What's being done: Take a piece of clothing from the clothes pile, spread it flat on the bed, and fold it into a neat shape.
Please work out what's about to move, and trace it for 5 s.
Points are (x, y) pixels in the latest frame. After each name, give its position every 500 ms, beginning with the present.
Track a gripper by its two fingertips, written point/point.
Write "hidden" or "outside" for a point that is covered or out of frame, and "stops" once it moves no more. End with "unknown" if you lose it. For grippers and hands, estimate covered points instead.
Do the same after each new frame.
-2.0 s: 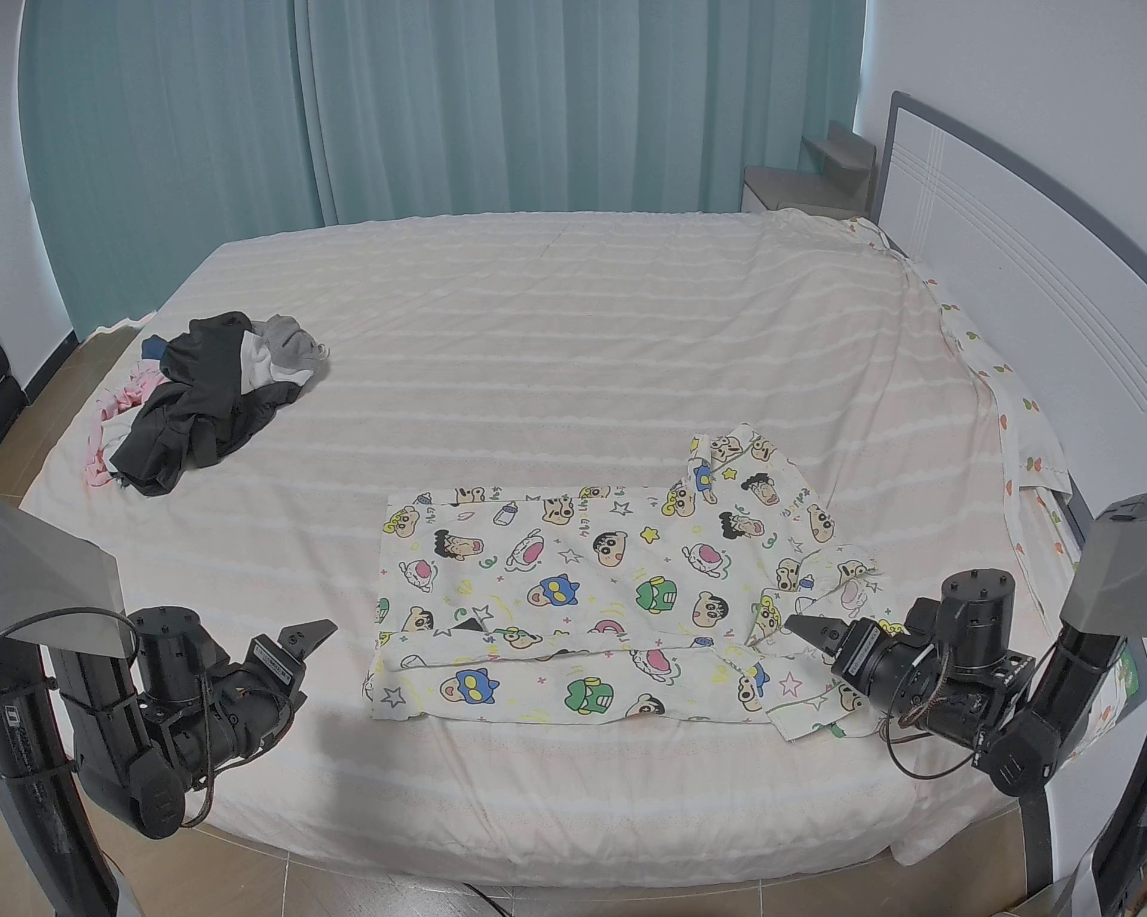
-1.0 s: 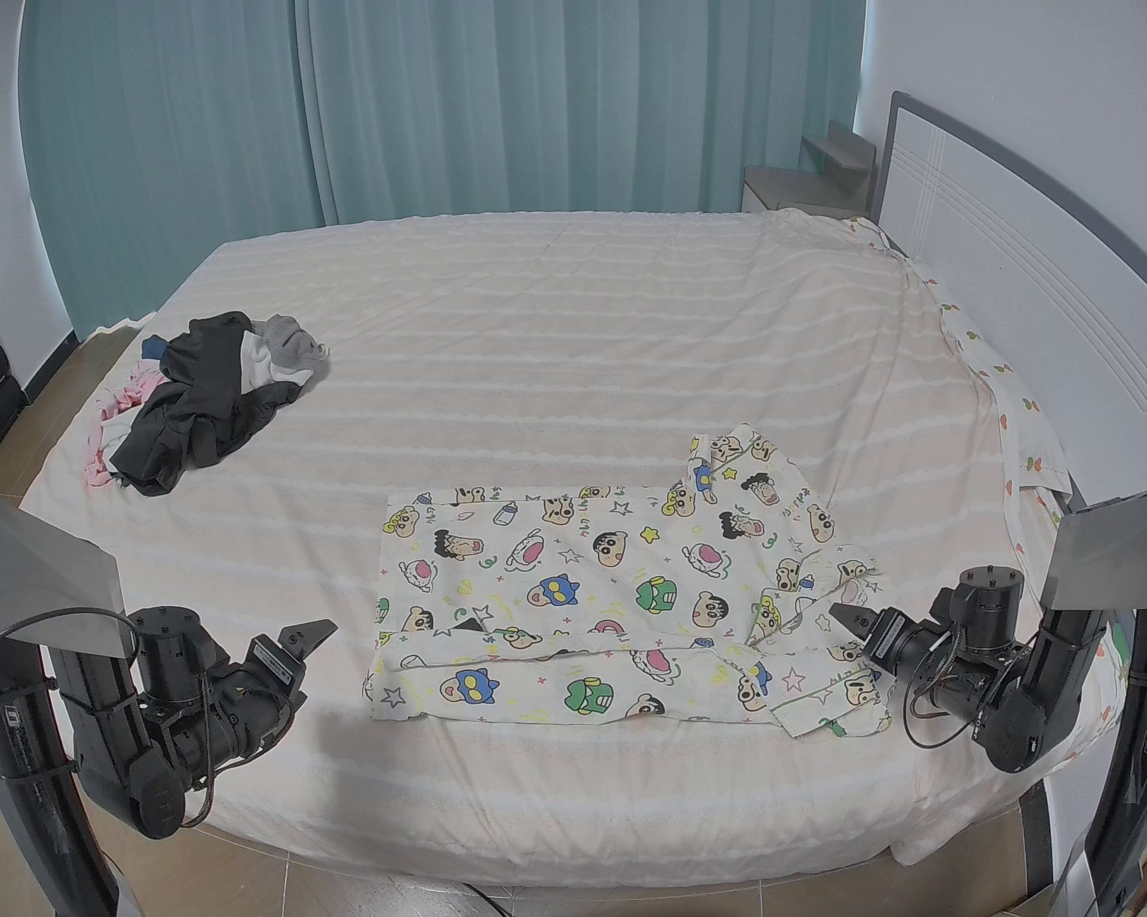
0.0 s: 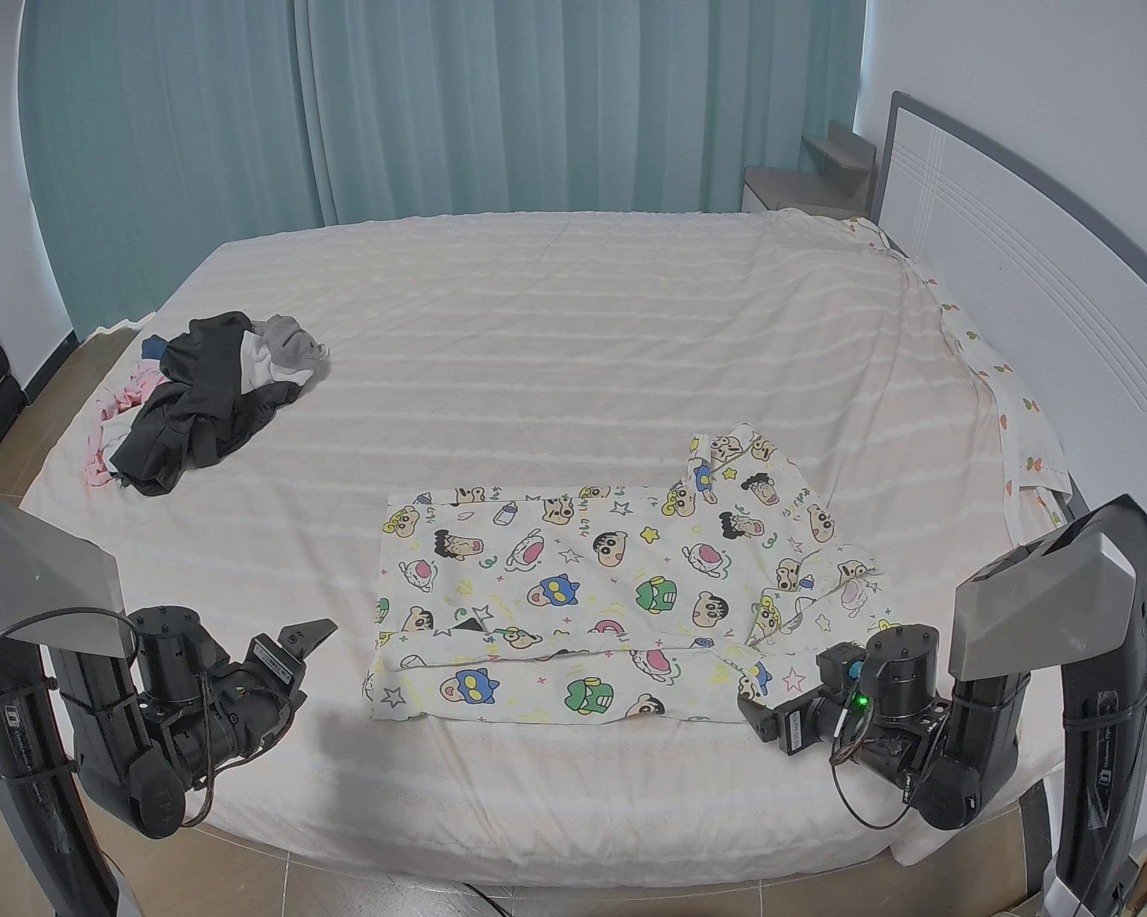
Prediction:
white cartoon-print shirt: (633, 598) (633, 598) (632, 598) (631, 595) (632, 596) (633, 599) (636, 628) (633, 660) (599, 666) (586, 673) (586, 673)
robot's left gripper: (301, 691)/(328, 625) (301, 691)/(328, 625) (301, 691)/(328, 625) (301, 691)/(328, 625) (301, 691)/(328, 625) (300, 690)/(327, 624) (300, 690)/(327, 624) (299, 688)/(327, 622) (298, 687)/(327, 621) (273, 600)/(315, 545) (282, 588)/(333, 534)
robot's right gripper: (743, 688)/(818, 654) (734, 671)/(809, 632) (761, 649)/(779, 640) (768, 622)/(771, 620) (757, 615)/(783, 604) (782, 585)/(860, 576) (847, 577)/(915, 584) (846, 576)/(916, 582) (840, 581)/(909, 586) (827, 583)/(895, 586) (820, 589)/(889, 591)

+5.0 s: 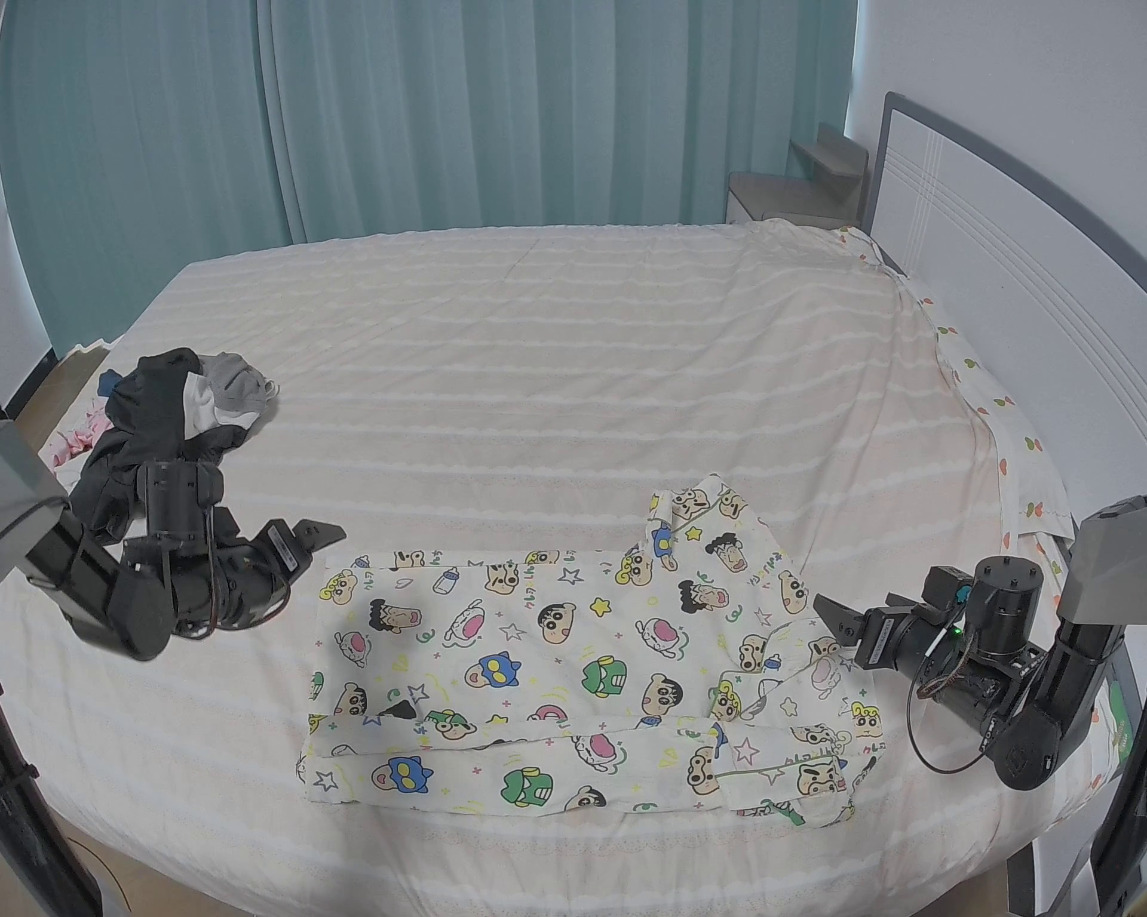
robot's left gripper: (282, 588)/(333, 534) (297, 580)/(341, 530) (307, 578)/(343, 525) (317, 585)/(352, 532) (326, 590)/(364, 541) (312, 592)/(356, 550) (316, 589)/(359, 547) (341, 573)/(352, 561) (344, 563)/(345, 561) (328, 551)/(329, 549) (326, 555)/(327, 553)
robot's right gripper: (820, 589)/(889, 591) (819, 604)/(888, 605) (815, 612)/(885, 611) (813, 610)/(883, 608) (810, 604)/(880, 602) (805, 611)/(875, 609) (802, 604)/(872, 602) (799, 596)/(869, 595) (781, 560)/(849, 562) (773, 537)/(831, 529) (744, 540)/(798, 529)

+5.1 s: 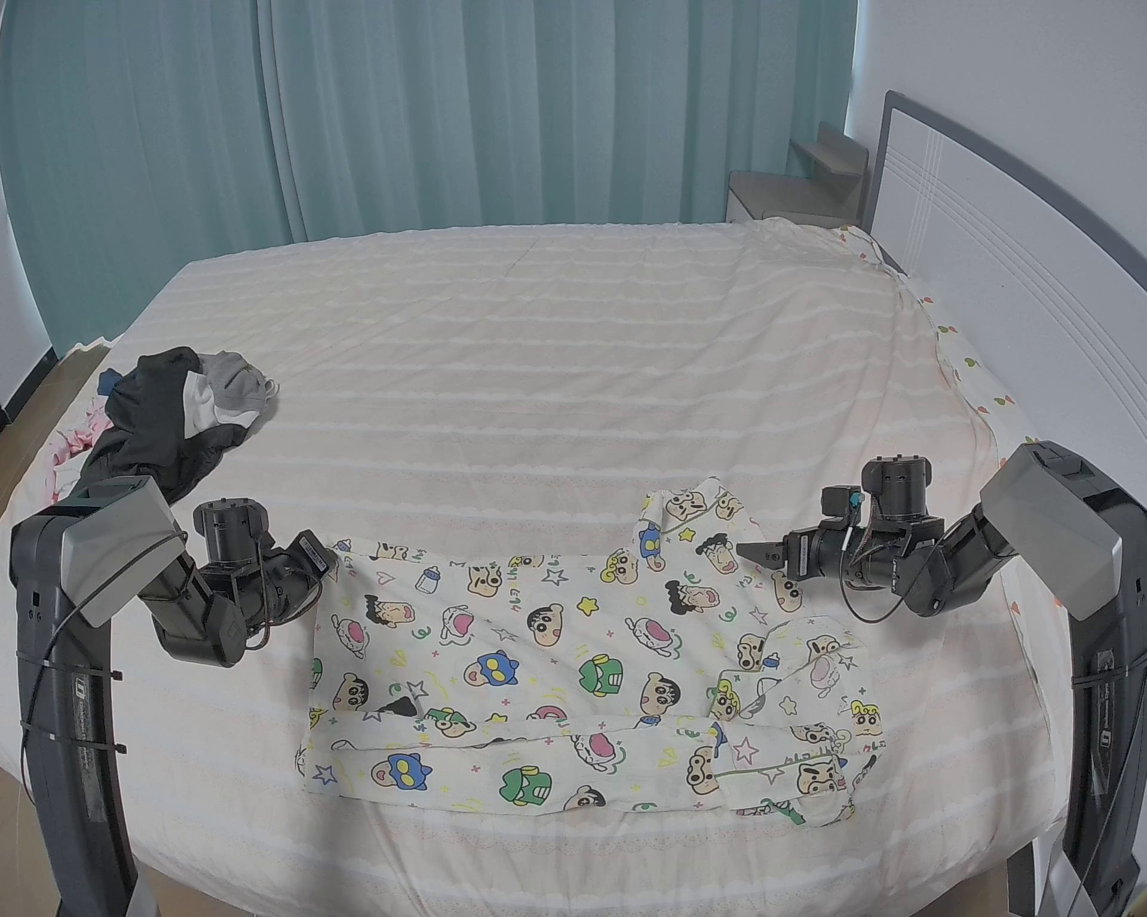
robot's left gripper: (326, 554)/(327, 552) (326, 553)/(328, 552) (327, 547)/(328, 546) (331, 528)/(332, 526) (328, 508)/(330, 507) (335, 515)/(337, 513) (344, 517)/(346, 515) (345, 520)/(347, 518) (344, 524)/(346, 523) (331, 502)/(333, 501) (323, 497)/(325, 496)
robot's right gripper: (738, 539)/(792, 527) (702, 543)/(756, 531) (721, 525)/(723, 525) (744, 500)/(747, 501) (755, 492)/(757, 492) (766, 513)/(768, 513) (732, 515)/(777, 521) (721, 529)/(755, 531) (753, 523)/(754, 523) (765, 511)/(767, 511) (783, 499)/(785, 499)

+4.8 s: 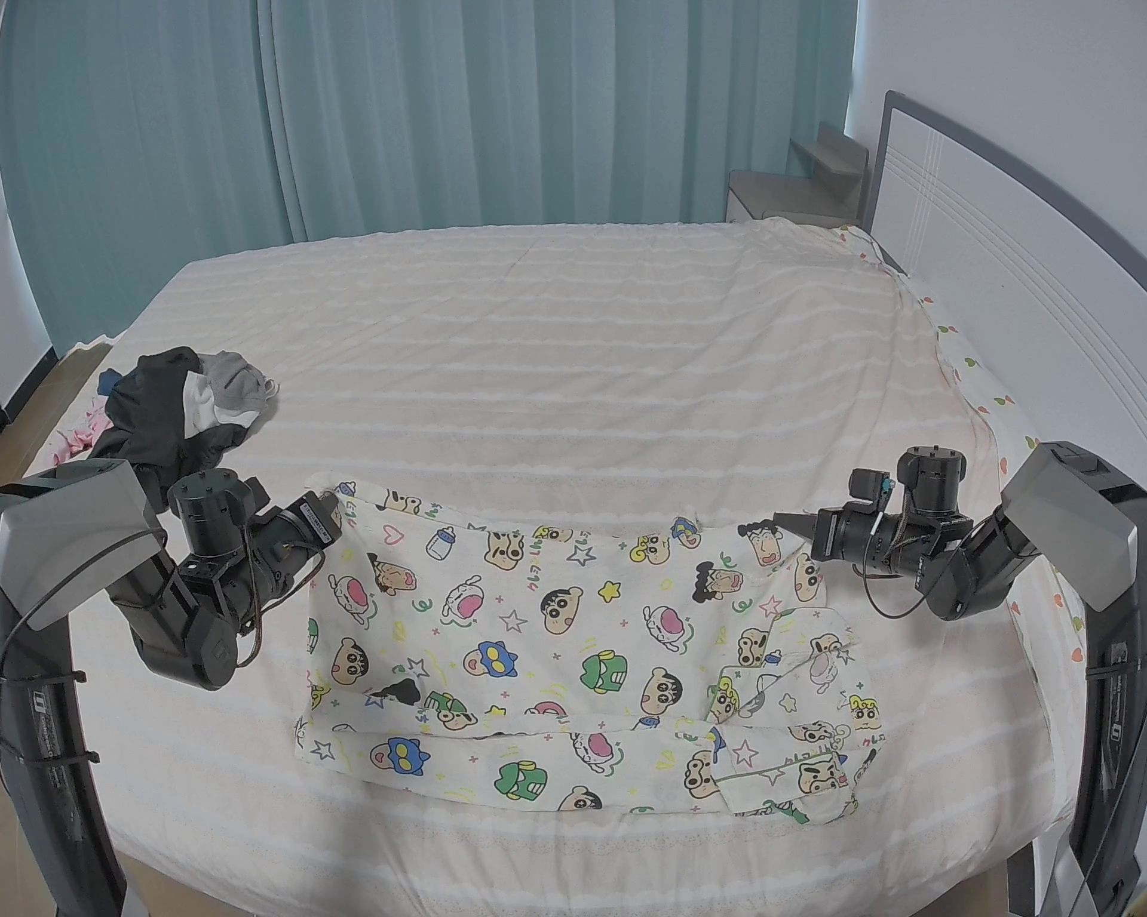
white cartoon-print shirt: (582, 655) (582, 647) (584, 653) (585, 671) (588, 692) (590, 706) stops
robot's left gripper: (324, 498)/(326, 496) (321, 482)/(323, 481) (316, 494)/(318, 493) (321, 531)/(324, 530) (317, 568)/(320, 567) (321, 640)/(324, 639) (323, 667)/(326, 666) (302, 684)/(347, 672) (272, 681)/(333, 656) (237, 634)/(278, 581) (271, 668)/(299, 609)
robot's right gripper: (775, 508)/(777, 508) (786, 490)/(787, 489) (798, 506)/(799, 506) (809, 547)/(810, 547) (812, 603)/(814, 602) (810, 661)/(812, 660) (808, 690)/(810, 689) (790, 720)/(827, 690) (817, 695)/(856, 666) (812, 644)/(854, 616) (772, 615)/(815, 592)

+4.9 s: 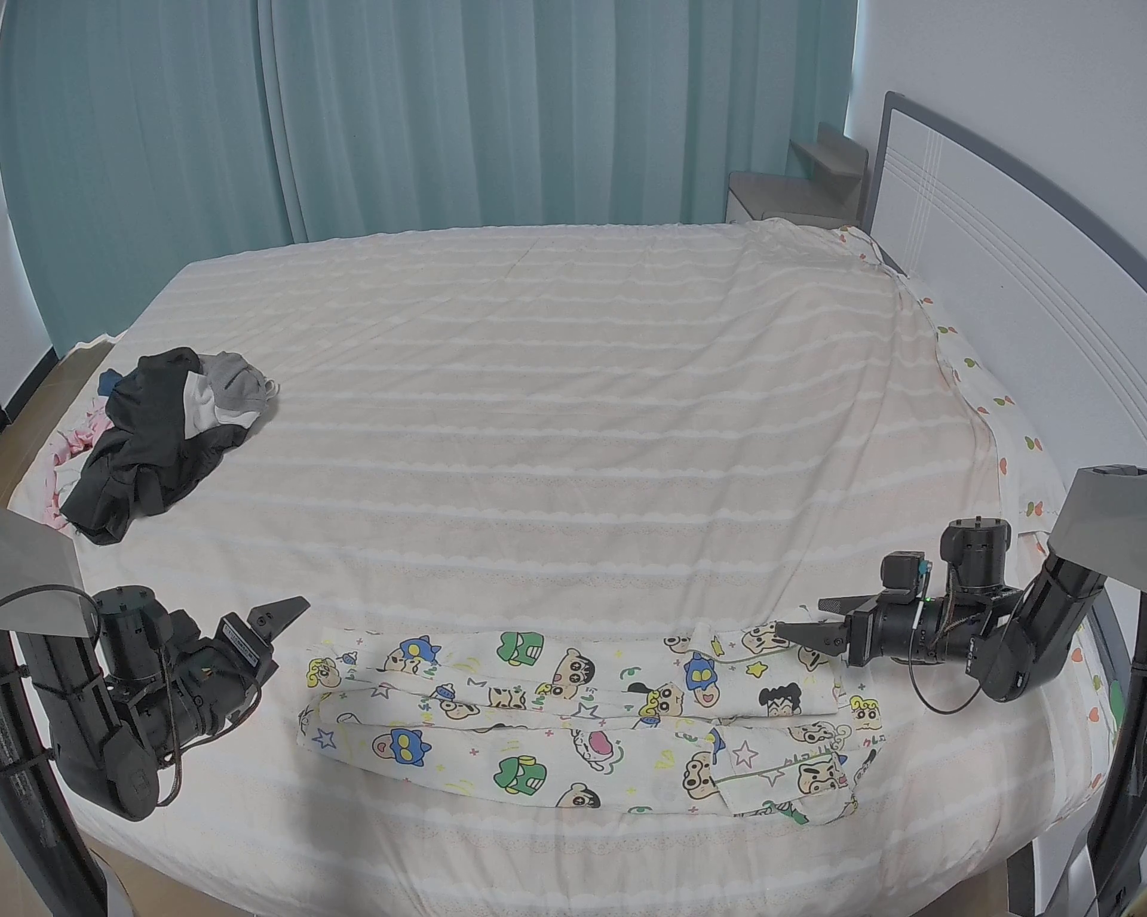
robot's left gripper: (270, 661)/(299, 603) (270, 674)/(298, 615) (270, 674)/(298, 616) (271, 674)/(299, 616) (271, 676)/(300, 618) (264, 669)/(299, 616) (278, 669)/(312, 611) (290, 658)/(320, 594) (300, 658)/(331, 594) (320, 647)/(353, 583) (335, 621)/(337, 616)
robot's right gripper: (777, 619)/(820, 596) (771, 621)/(815, 597) (782, 635)/(798, 625) (804, 626)/(806, 624) (820, 616)/(822, 615) (815, 618)/(861, 599) (918, 573)/(962, 568) (961, 581)/(1000, 581) stops

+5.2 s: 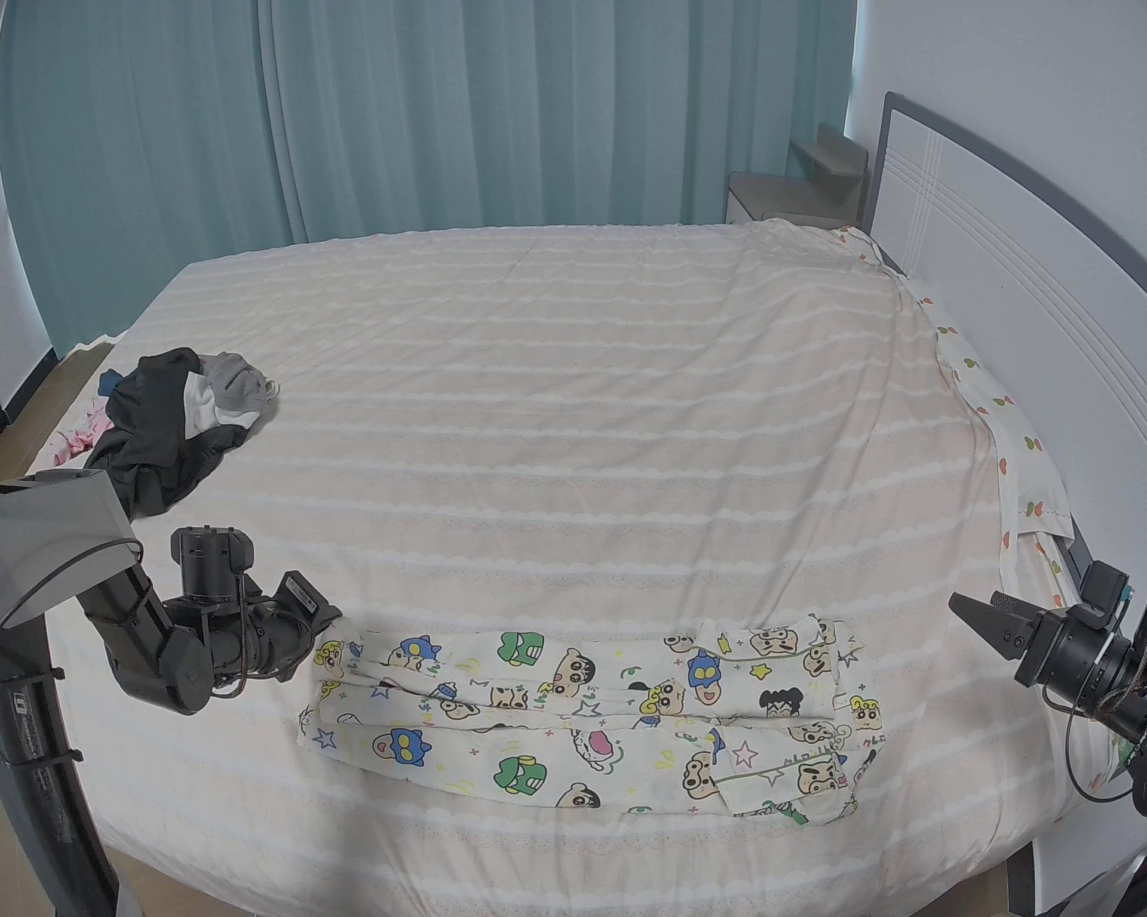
robot's left gripper: (333, 612)/(335, 609) (328, 563)/(329, 561) (329, 583)/(330, 580) (330, 618)/(332, 616) (306, 644)/(341, 598) (260, 636)/(287, 570) (264, 641)/(282, 569) (264, 651)/(281, 578) stops
robot's right gripper: (957, 590)/(996, 590) (955, 591)/(994, 592) (955, 591)/(994, 592) (955, 592)/(994, 593) (954, 596)/(993, 596) (927, 625)/(969, 625) (873, 667)/(921, 669) (843, 682)/(891, 686) (841, 678)/(890, 679) (841, 676)/(890, 675) (832, 690)/(881, 687)

